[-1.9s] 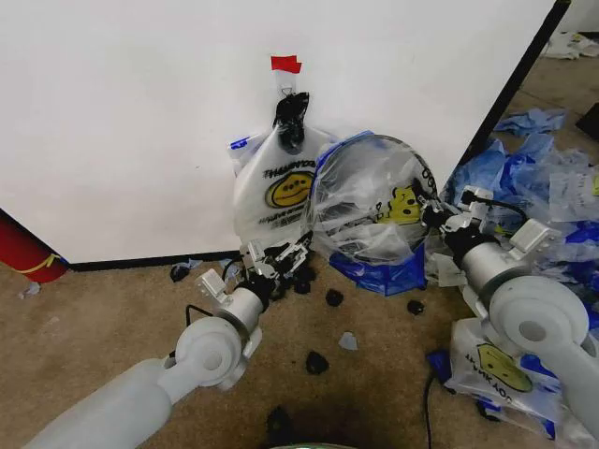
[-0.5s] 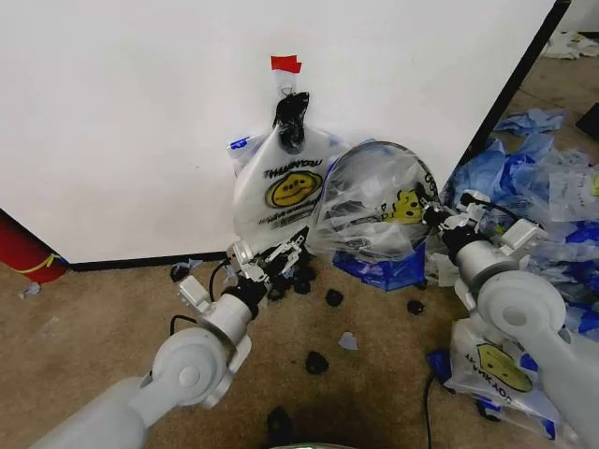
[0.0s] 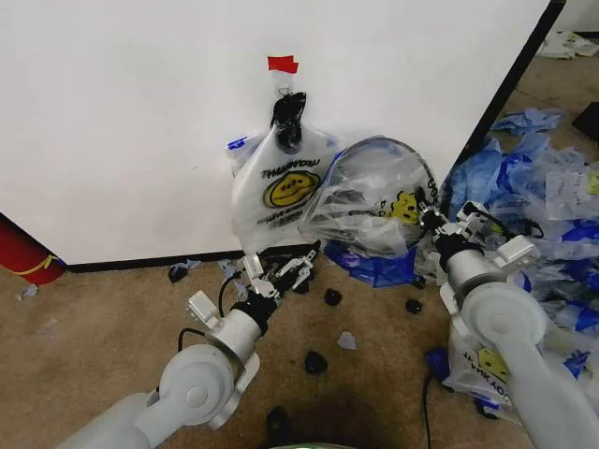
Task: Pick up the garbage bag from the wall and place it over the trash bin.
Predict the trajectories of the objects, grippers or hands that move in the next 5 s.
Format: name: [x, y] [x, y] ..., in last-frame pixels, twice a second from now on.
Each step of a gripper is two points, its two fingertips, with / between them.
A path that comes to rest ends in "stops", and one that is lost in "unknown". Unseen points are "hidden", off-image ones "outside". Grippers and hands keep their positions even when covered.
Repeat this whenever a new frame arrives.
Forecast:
clear smiley plastic bag: [371, 199] [372, 203] [354, 203] [352, 210] [350, 217] [349, 222] [351, 223] [356, 221] [362, 223] [367, 224] [371, 230]
round trash bin with blue liner: [378, 209] [377, 212] [361, 213] [359, 220] [358, 227] [357, 233] [358, 234] [362, 231] [365, 230] [368, 228] [370, 230]
robot's left gripper: [293, 258]/[317, 242] [291, 256]/[314, 241] [282, 253]/[307, 243] [274, 245]/[297, 238] [288, 269]/[312, 265] [301, 280]/[326, 276] [309, 280]/[327, 277] [317, 280]/[321, 279] [317, 282]/[317, 282] [311, 287]/[311, 287] [309, 285]/[309, 285]
robot's right gripper: [427, 194]/[427, 194] [424, 190]/[424, 190] [404, 203]/[404, 203] [401, 204]/[401, 204] [400, 218]/[400, 218] [402, 228]/[401, 228] [404, 226]/[404, 226] [405, 224]/[405, 224] [407, 226]/[407, 226] [416, 228]/[416, 228] [424, 235]/[424, 235]

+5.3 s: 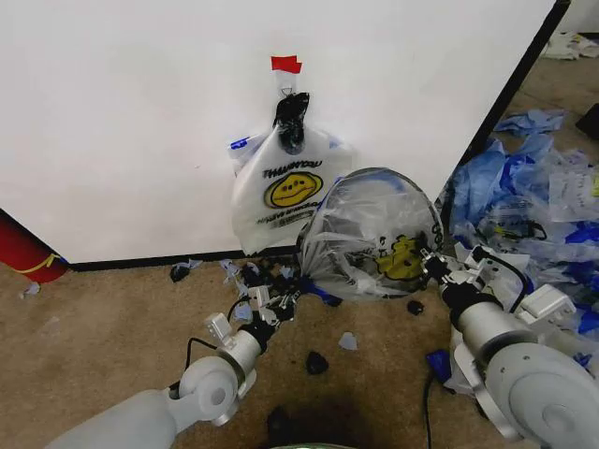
clear smiley plastic bag: [371, 236] [372, 227] [380, 228] [391, 242] [392, 239] [387, 241] [385, 240] [381, 246] [375, 255] [377, 258] [383, 257]
round trash bin with blue liner: [370, 234] [371, 227] [380, 228] [391, 241] [392, 238] [387, 239] [385, 239] [379, 243] [374, 251] [377, 253] [383, 254]
robot's left gripper: [302, 283]/[302, 283] [304, 279]/[314, 278] [288, 287]/[312, 285] [288, 248]/[317, 240] [348, 255]/[367, 251] [379, 242]/[380, 242] [376, 238]/[377, 238] [398, 238]/[398, 238] [404, 236]/[404, 235] [406, 238]/[406, 238] [398, 240]/[398, 240]
robot's right gripper: [423, 242]/[423, 242] [424, 237]/[424, 237] [429, 231]/[428, 231] [445, 229]/[445, 229] [448, 218]/[448, 218] [437, 222]/[437, 222] [437, 220]/[437, 220] [434, 224]/[433, 224] [426, 232]/[426, 232] [425, 235]/[425, 235] [435, 236]/[435, 236]

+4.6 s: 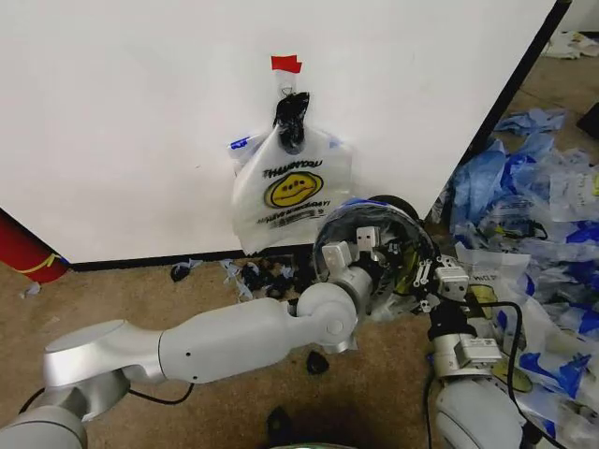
clear smiley plastic bag: [377, 258] [385, 256] [384, 256] [382, 256] [381, 256] [380, 257] [379, 260] [377, 263] [378, 263] [387, 261] [396, 255]
round trash bin with blue liner: [377, 254] [385, 254] [384, 252] [382, 252] [381, 252] [380, 254] [379, 256] [378, 258] [379, 260] [387, 259] [396, 253]
robot's left gripper: [403, 238]/[403, 238] [400, 242]/[400, 242] [403, 236]/[403, 236] [409, 232]/[410, 232] [404, 223]/[405, 223] [396, 226]/[396, 226] [389, 247]/[389, 247] [393, 234]/[394, 234] [389, 237]/[390, 237] [396, 239]/[396, 239] [394, 241]/[394, 241]
robot's right gripper: [427, 236]/[427, 236] [436, 236]/[436, 236] [436, 235]/[436, 235] [433, 236]/[433, 236] [431, 238]/[431, 238] [432, 237]/[432, 237] [432, 240]/[432, 240] [429, 244]/[429, 244] [431, 245]/[431, 245] [440, 246]/[440, 246] [445, 246]/[445, 246]

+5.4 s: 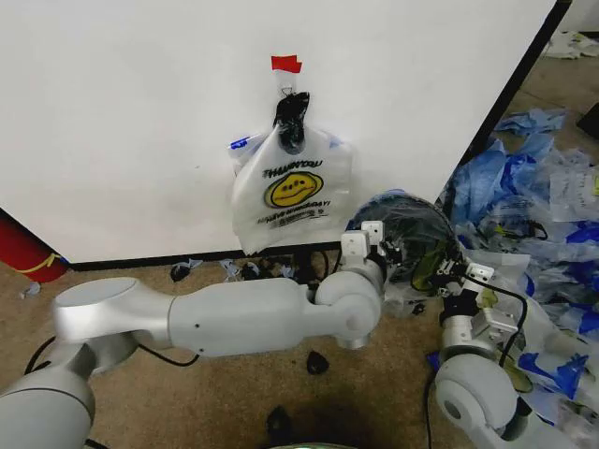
clear smiley plastic bag: [402, 251] [406, 260] [379, 271] [334, 284] [311, 297] [299, 314] [295, 314] [291, 314] [285, 307] stops
round trash bin with blue liner: [402, 247] [406, 256] [378, 269] [334, 284] [312, 297] [301, 315] [297, 314] [293, 314] [286, 308] stops
robot's left gripper: [391, 239]/[391, 239] [380, 224]/[380, 224] [319, 175]/[319, 175] [269, 185]/[269, 185] [251, 197]/[251, 197] [253, 205]/[253, 205] [255, 212]/[255, 212] [256, 218]/[256, 218] stops
robot's right gripper: [453, 243]/[453, 243] [451, 255]/[451, 255] [422, 272]/[422, 272] [377, 284]/[377, 284] [352, 290]/[352, 289] [340, 305]/[340, 305] [334, 303]/[334, 303] [332, 305]/[329, 304] [350, 300]/[331, 293] [363, 307]/[332, 296] [355, 299]/[326, 291]

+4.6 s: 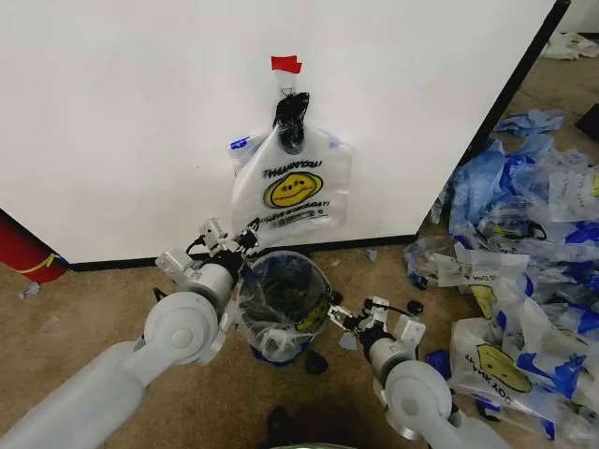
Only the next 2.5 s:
robot's left gripper: [258, 220]/[258, 220] [258, 221]/[258, 221] [245, 205]/[245, 205] [208, 208]/[229, 206] [163, 235]/[203, 233] [164, 236]/[203, 232]
robot's right gripper: [361, 308]/[331, 298] [355, 298]/[326, 291] [395, 227]/[361, 231] [504, 203]/[453, 211] [516, 233]/[467, 238] [505, 233]/[458, 239]

